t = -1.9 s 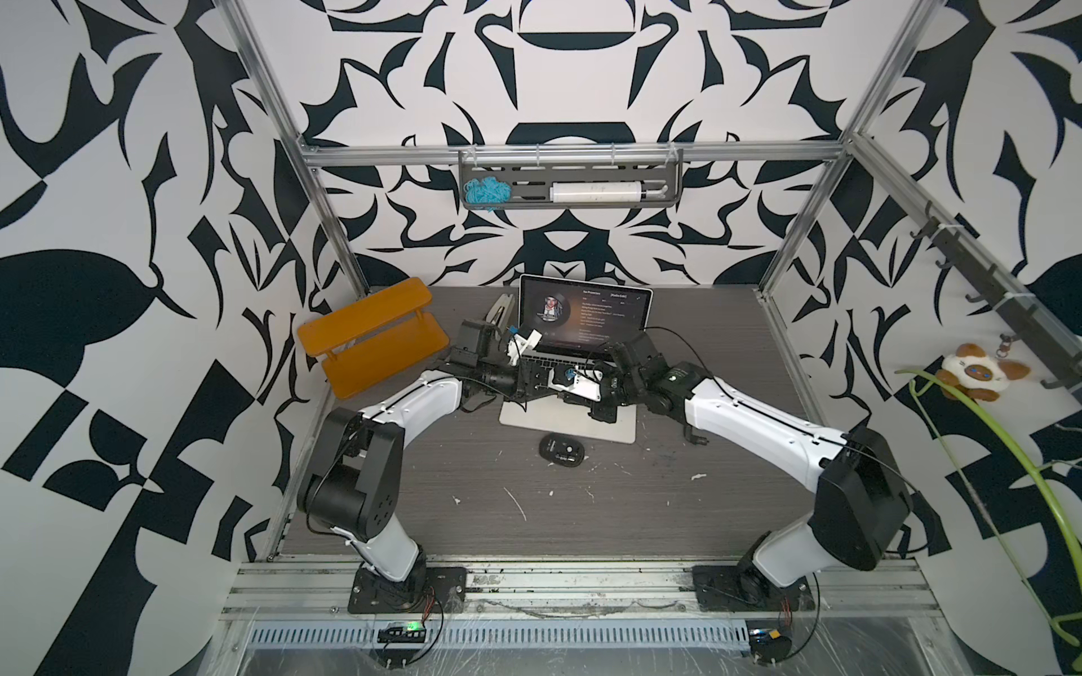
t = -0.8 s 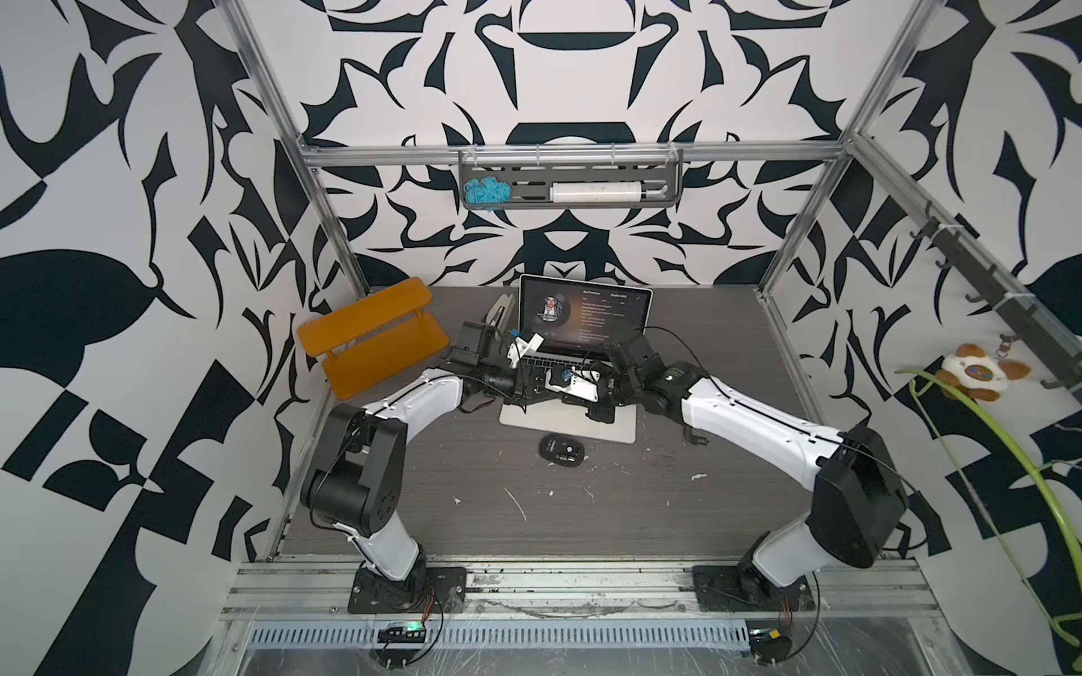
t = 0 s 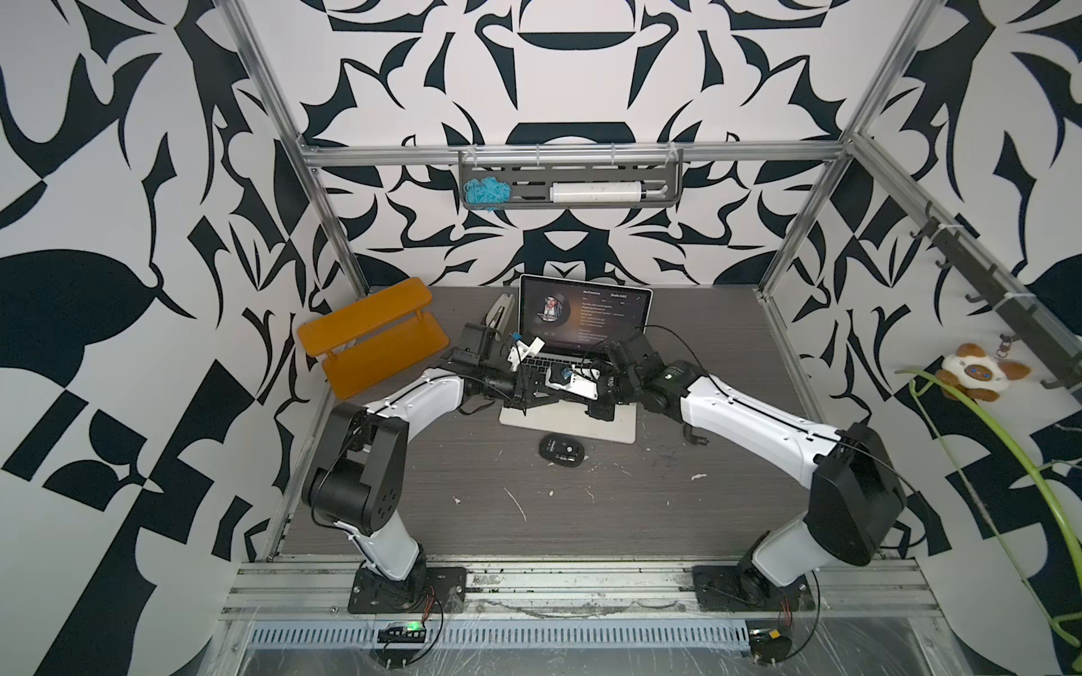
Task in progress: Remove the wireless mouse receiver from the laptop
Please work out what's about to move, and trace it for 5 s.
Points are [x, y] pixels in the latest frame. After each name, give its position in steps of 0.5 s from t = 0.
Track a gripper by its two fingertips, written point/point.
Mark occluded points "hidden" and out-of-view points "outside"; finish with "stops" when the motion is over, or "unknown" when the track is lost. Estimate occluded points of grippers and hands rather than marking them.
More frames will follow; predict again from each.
small USB receiver: [556, 399] [558, 399] [563, 399] [548, 377] [549, 375] [551, 376] [551, 377] [549, 379] stops
robot's left gripper: [558, 398]/[562, 396] [558, 397]/[560, 396] [559, 396]/[559, 396] [545, 381]/[545, 380] [544, 377]/[545, 377] [544, 381]/[545, 381] [544, 382]/[545, 382] [544, 383]/[545, 383] [545, 384]/[545, 384] [542, 383]/[544, 383] [524, 385]/[536, 382]
robot's right gripper: [566, 397]/[566, 393] [566, 398]/[566, 394] [564, 404]/[567, 382] [595, 364]/[609, 355] [568, 361]/[572, 365] [549, 371]/[551, 374] [549, 374]/[550, 376] [549, 380]/[551, 382] stops

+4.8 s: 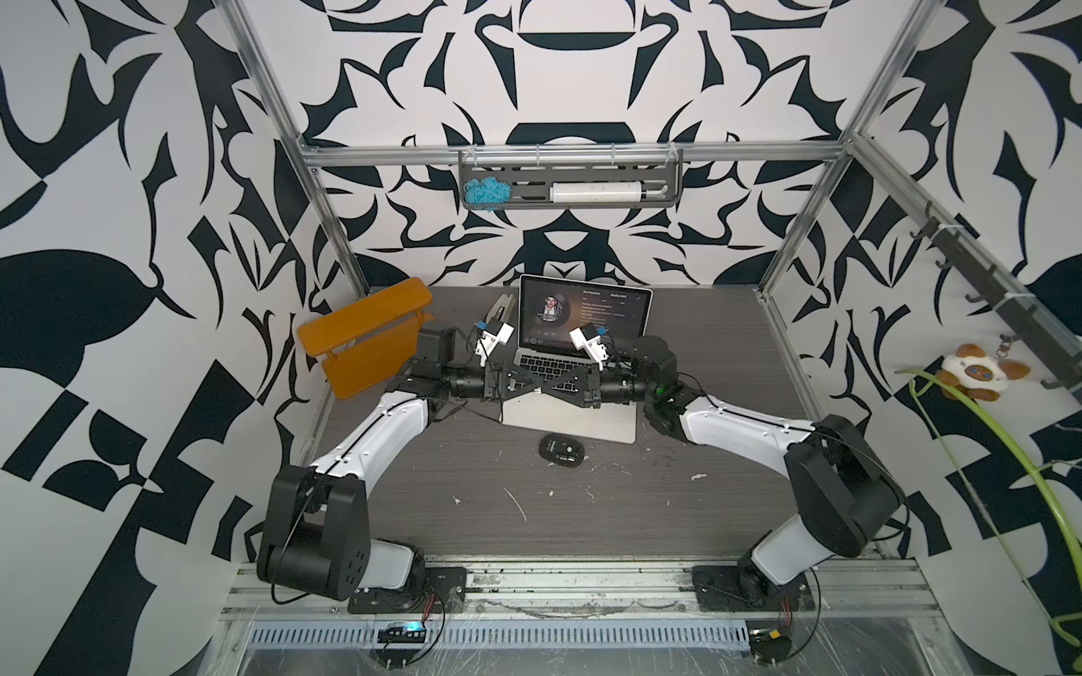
black wireless mouse: [561, 450] [561, 450] [561, 450] [561, 450] [561, 450] [561, 450] [563, 451] [566, 453] [573, 458] [588, 462] [599, 465]
small USB receiver: [543, 385] [560, 390] [580, 397] [598, 411] [602, 424] [604, 434] [605, 437] [604, 437] [605, 436] [620, 438] [631, 439]
robot's left gripper: [536, 385]/[542, 383] [513, 390]/[533, 386] [522, 407]/[551, 414] [549, 406]/[567, 447] [539, 427]/[542, 473] [546, 430]/[547, 472] [553, 427]/[550, 468] [560, 432]/[556, 461] [566, 449]/[564, 473] [581, 459]/[584, 483] [588, 456]/[596, 483]
robot's right gripper: [547, 389]/[547, 389] [567, 387]/[567, 387] [583, 395]/[583, 395] [605, 409]/[605, 409] [611, 425]/[611, 425] [611, 439]/[611, 439] [609, 438]/[609, 438] [607, 435]/[608, 435] [610, 436]/[610, 436] [636, 432]/[636, 432] [638, 437]/[638, 437]

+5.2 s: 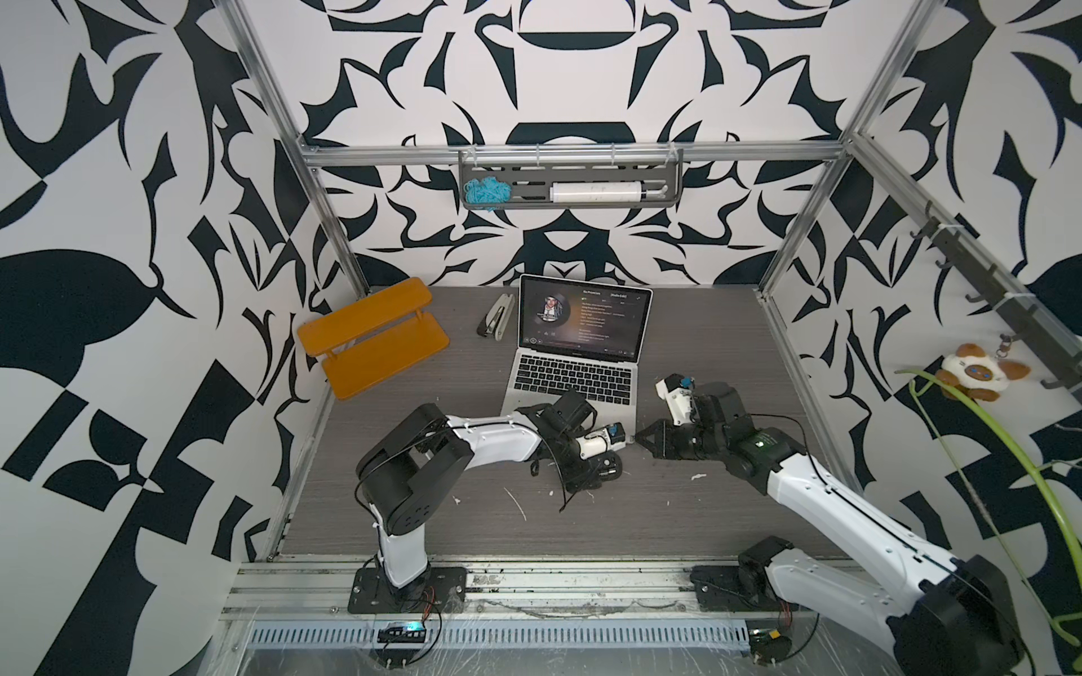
small USB receiver: [631, 439] [632, 439] [632, 441] [631, 456] [627, 461] [621, 455] [616, 457] [614, 458] stops
robot's right gripper: [638, 438]/[638, 438] [638, 438]/[638, 438] [639, 440]/[639, 440] [633, 459]/[633, 459] [627, 455]/[627, 455] [624, 452]/[625, 452] [622, 456]/[622, 456] [619, 456]/[619, 456] stops

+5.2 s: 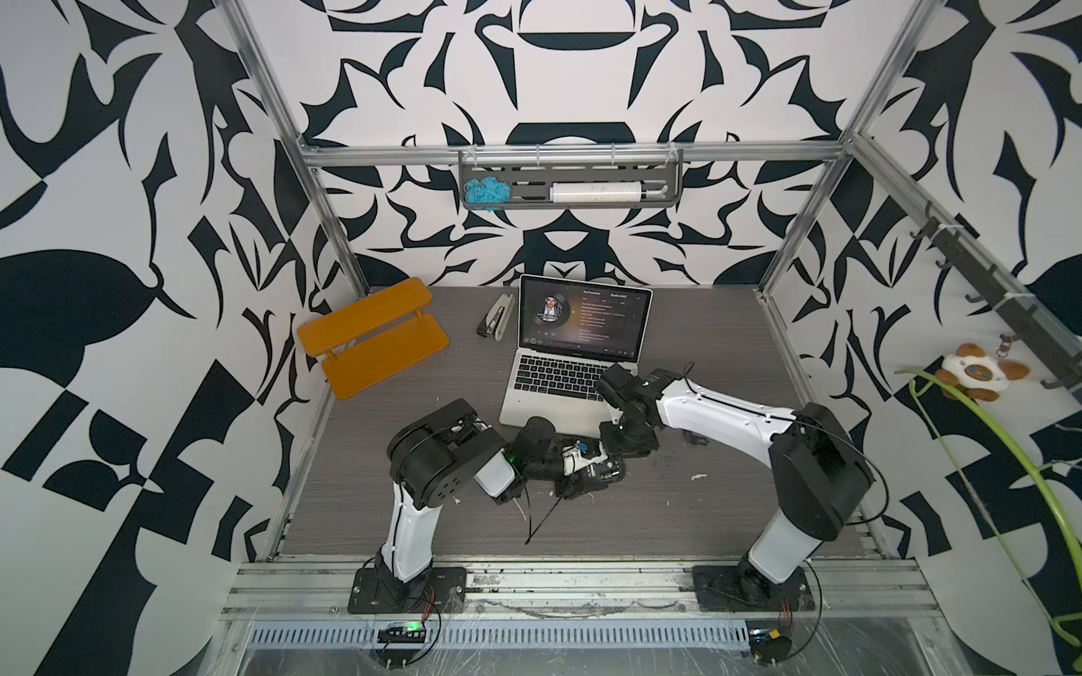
black battery cover: [693, 434] [693, 434] [693, 434] [693, 434] [693, 433] [681, 421] [646, 437] [621, 457] [612, 460] [604, 465] [602, 465]
robot's right gripper: [609, 458]/[622, 456] [636, 409]/[670, 414] [674, 422]/[703, 425] [682, 429]/[696, 429] [680, 427]/[687, 428] [682, 421]/[682, 421] [640, 421]/[640, 421] [628, 449]/[628, 449] [624, 455]/[624, 455] [611, 465]/[611, 465] [608, 460]/[608, 460]

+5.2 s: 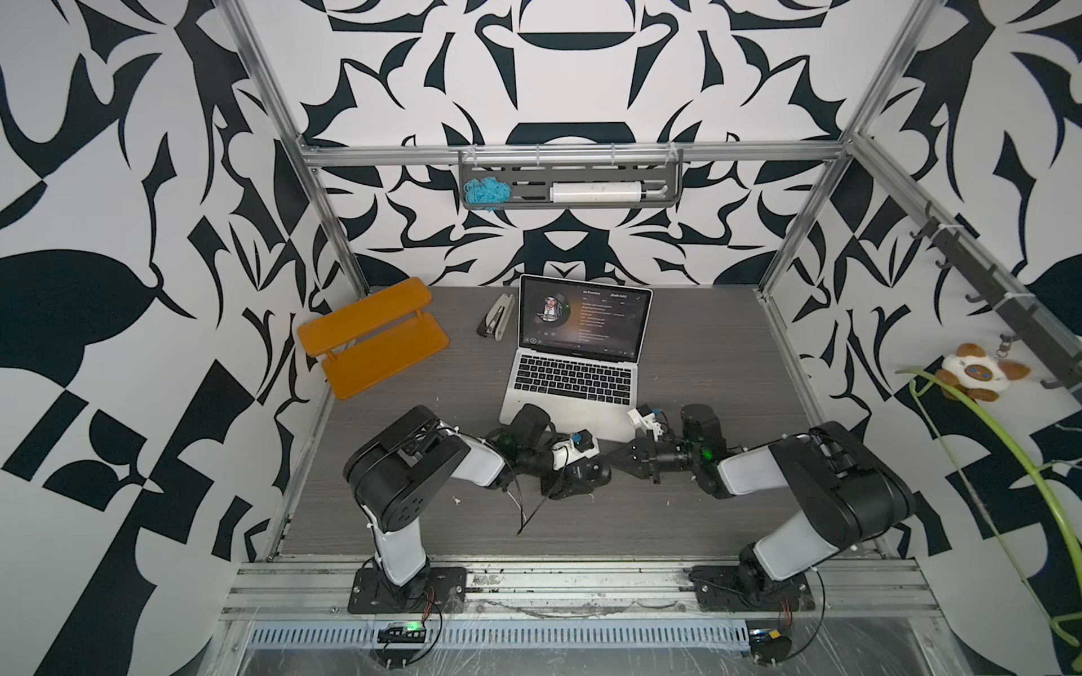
black battery cover: [600, 465] [601, 466] [603, 467] [604, 468] [604, 469] [605, 470] [604, 470] [605, 473] [607, 476] [614, 493] [620, 502]
robot's right gripper: [607, 462]/[607, 462] [608, 463]/[610, 467] [611, 461]/[615, 468] [609, 459]/[618, 469] [600, 468]/[612, 475] [594, 471]/[606, 477] [595, 472]/[604, 475] [589, 469]/[600, 474] [586, 467]/[599, 473] [597, 467]/[613, 474] [612, 462]/[628, 467]

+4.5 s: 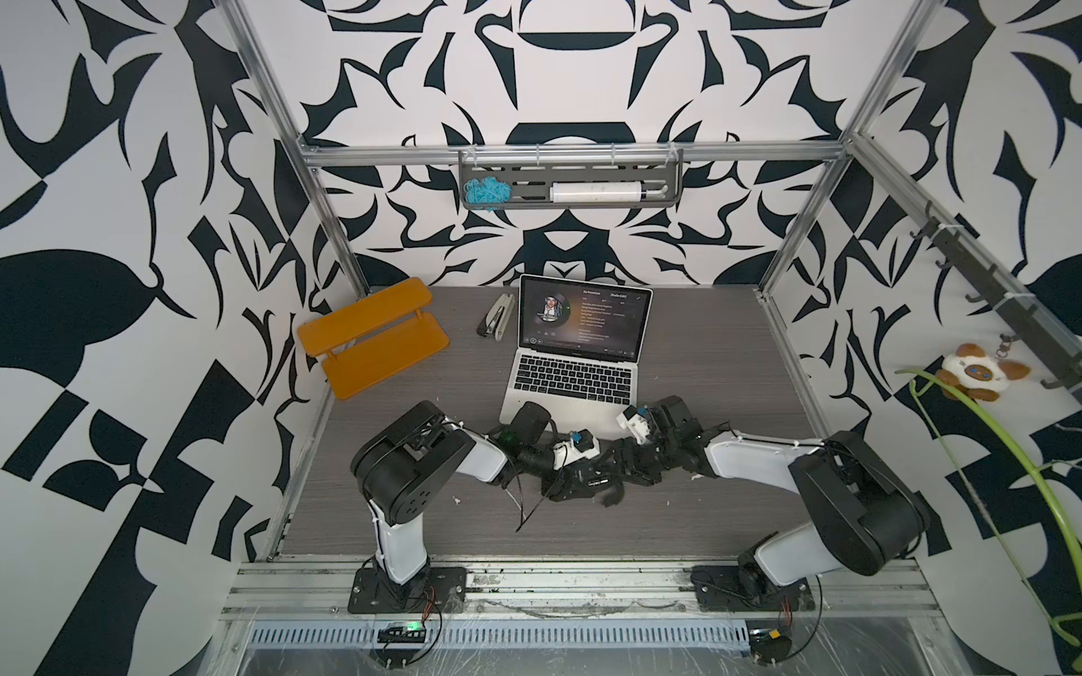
black wireless mouse: [593, 475] [592, 475] [588, 472] [580, 469] [575, 469] [571, 467] [568, 465] [568, 465] [573, 468] [584, 478] [587, 484]
robot's left gripper: [590, 468]/[593, 492] [590, 467]/[593, 491] [589, 461]/[593, 485] [576, 458]/[582, 483] [570, 460]/[580, 483] [563, 459]/[578, 479] [556, 453]/[573, 471] [556, 453]/[573, 471] [565, 455]/[581, 474] [590, 470]/[598, 494] [591, 467]/[600, 502]
robot's right gripper: [597, 467]/[613, 474] [612, 462]/[628, 467] [607, 497]/[626, 487] [597, 479]/[613, 460] [606, 485]/[616, 460] [613, 508]/[619, 482] [613, 512]/[617, 488] [612, 506]/[613, 496] [613, 494]/[614, 487] stops

